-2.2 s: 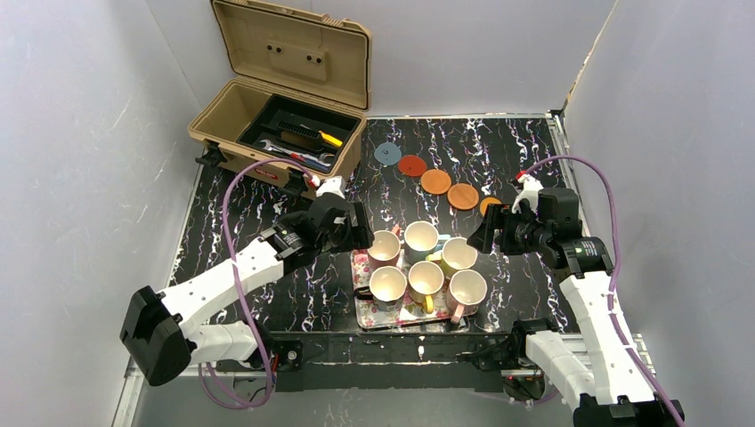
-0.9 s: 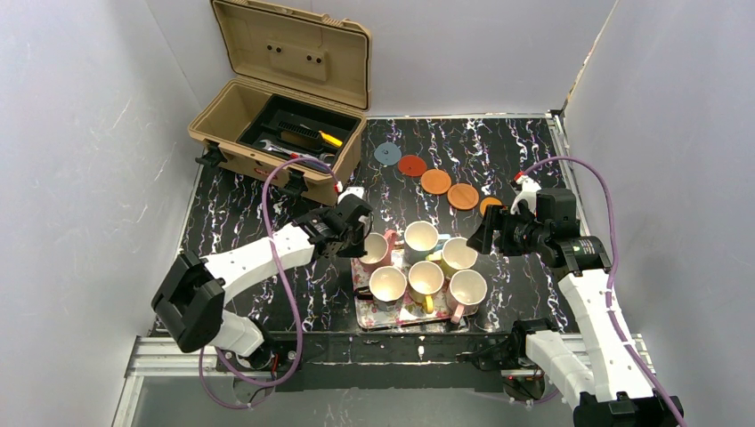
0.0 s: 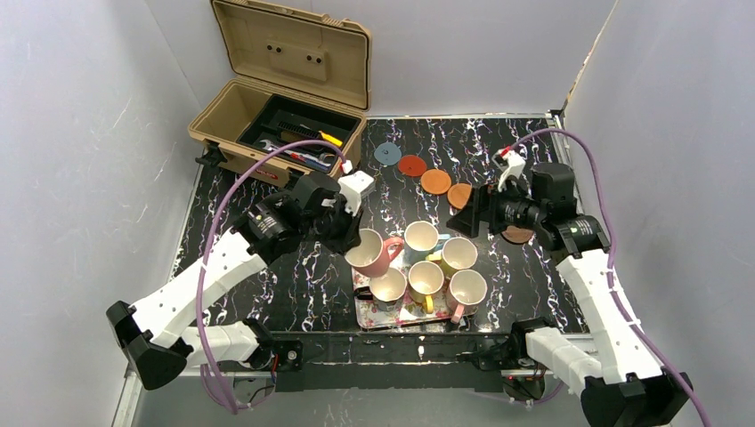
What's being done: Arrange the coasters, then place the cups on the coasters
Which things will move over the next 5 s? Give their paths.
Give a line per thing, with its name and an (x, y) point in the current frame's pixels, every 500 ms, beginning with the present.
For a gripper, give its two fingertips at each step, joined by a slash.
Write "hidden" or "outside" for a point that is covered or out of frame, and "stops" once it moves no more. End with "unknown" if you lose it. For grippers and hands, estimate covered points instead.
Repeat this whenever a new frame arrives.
dark pink mug: (370, 254) (369, 262) (363, 273) (361, 276) (365, 274) (371, 270) (382, 250) (402, 219) (415, 187) (429, 163) (410, 150)
left gripper: (356, 244)/(348, 250) (357, 249)/(348, 253) (354, 258)/(344, 260) (353, 260)/(343, 261) (359, 257)/(350, 257) (369, 252)/(360, 252) (374, 235)/(357, 237) (368, 206)/(341, 221) (336, 177)/(316, 194) (313, 188)/(301, 209) (304, 188)/(294, 211)
right gripper: (447, 223)/(471, 237) (420, 246)/(447, 258) (406, 265)/(433, 278) (397, 277)/(424, 289) (393, 277)/(413, 287) (389, 272)/(399, 280) (397, 257)/(405, 266) (412, 234)/(419, 242) (422, 204)/(429, 211) (429, 181)/(436, 186) (400, 169)/(407, 172)

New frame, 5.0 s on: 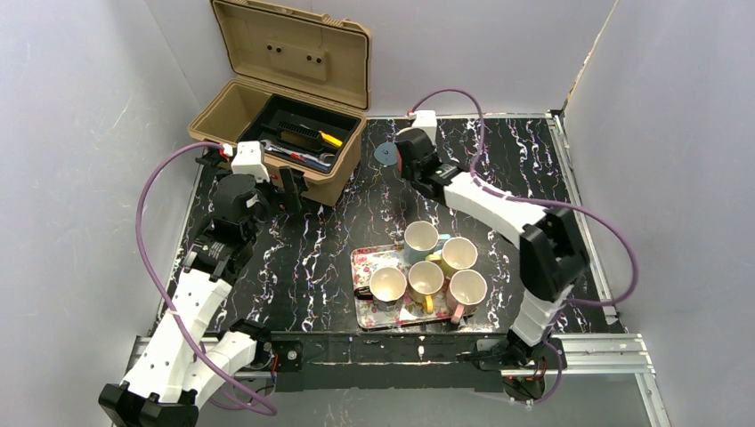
dark pink mug: (409, 150) (400, 146) (390, 142) stops
right gripper: (400, 169)/(407, 172) (389, 165)/(397, 168) (379, 161)/(387, 164) (378, 160)/(386, 162) (380, 159)/(388, 162) (377, 159)/(387, 162) (377, 159)/(387, 162) (376, 159)/(388, 161) (378, 155)/(392, 158) (389, 160)/(406, 162) (419, 206)/(440, 200)

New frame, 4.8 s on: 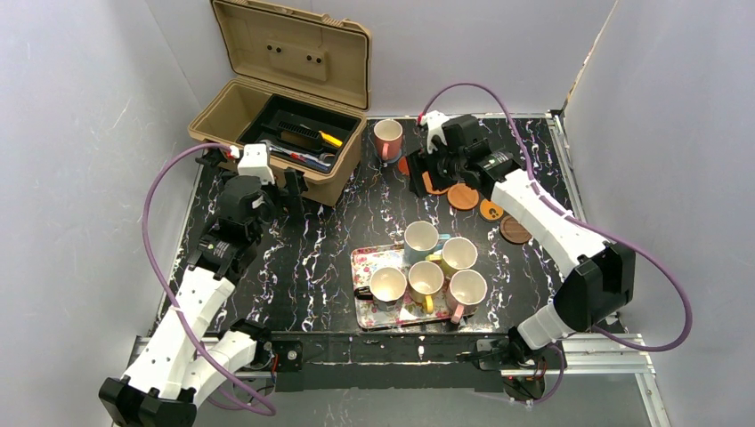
light blue mug: (421, 242) (421, 242) (420, 244) (414, 242) (420, 218) (412, 191) (402, 168) (409, 165) (415, 163) stops
right gripper: (416, 195)/(438, 190) (425, 230)/(444, 223) (419, 232)/(428, 228) (421, 230)/(428, 227) (431, 212)/(439, 211) (422, 191)/(430, 192) (408, 169)/(415, 172) (415, 164)/(422, 167) (421, 160)/(428, 163) (420, 156)/(427, 160) (419, 153)/(426, 157)

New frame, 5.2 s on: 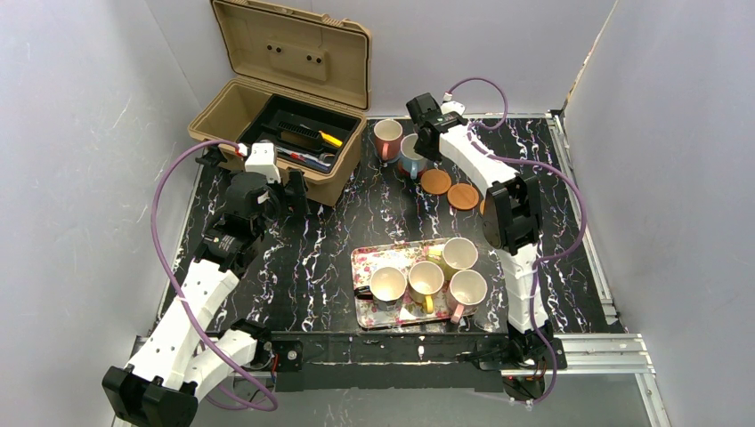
right gripper: (419, 152)/(426, 156) (418, 150)/(425, 153) (418, 147)/(427, 152) (416, 141)/(429, 147) (415, 135)/(430, 143) (404, 147)/(424, 153) (398, 158)/(418, 160) (400, 160)/(416, 161) stops

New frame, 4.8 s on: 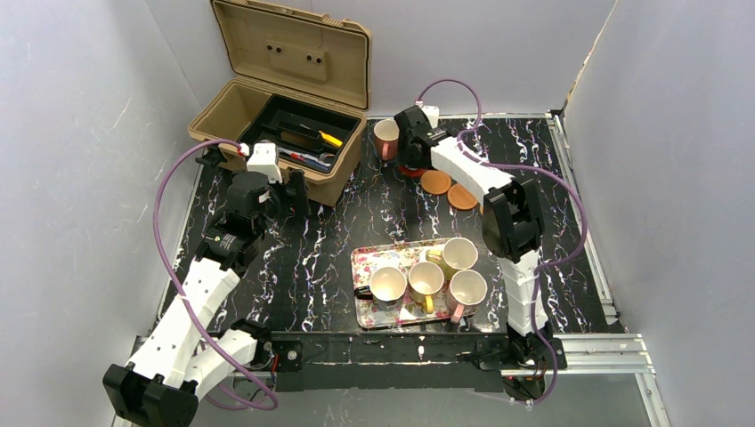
pale green mug: (457, 257) (457, 257) (457, 257) (456, 257) (455, 256) (449, 255) (442, 250) (437, 248) stops
right gripper: (401, 163)/(415, 164) (409, 167)/(429, 170) (426, 205)/(452, 211) (440, 236)/(470, 245) (435, 244)/(456, 249) (427, 248)/(446, 250) (432, 253)/(447, 251) (429, 256)/(444, 252) (426, 257)/(443, 251) (433, 249)/(453, 246) (441, 241)/(463, 241)

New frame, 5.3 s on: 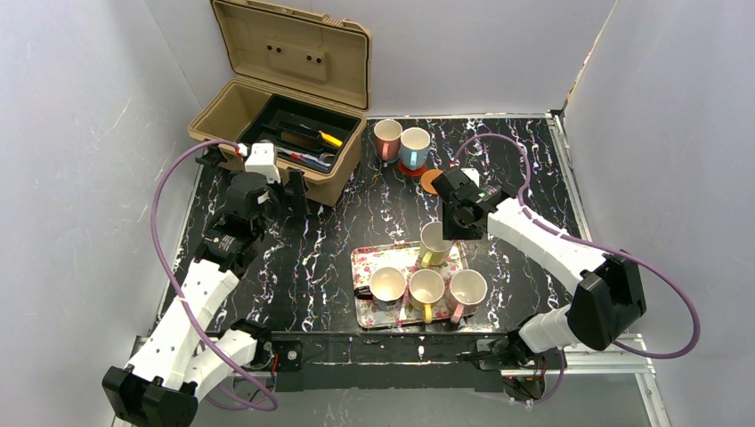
pale green mug: (435, 244) (435, 244) (438, 222) (440, 201) (442, 179) (440, 172) stops
right gripper: (445, 237)/(468, 238) (446, 241)/(455, 242) (449, 218)/(457, 219) (451, 196)/(459, 196) (454, 173)/(461, 173) (452, 166)/(459, 166) (451, 163)/(458, 163) (449, 160)/(459, 159) (446, 156)/(461, 155) (439, 160)/(457, 159) (430, 169)/(449, 169)

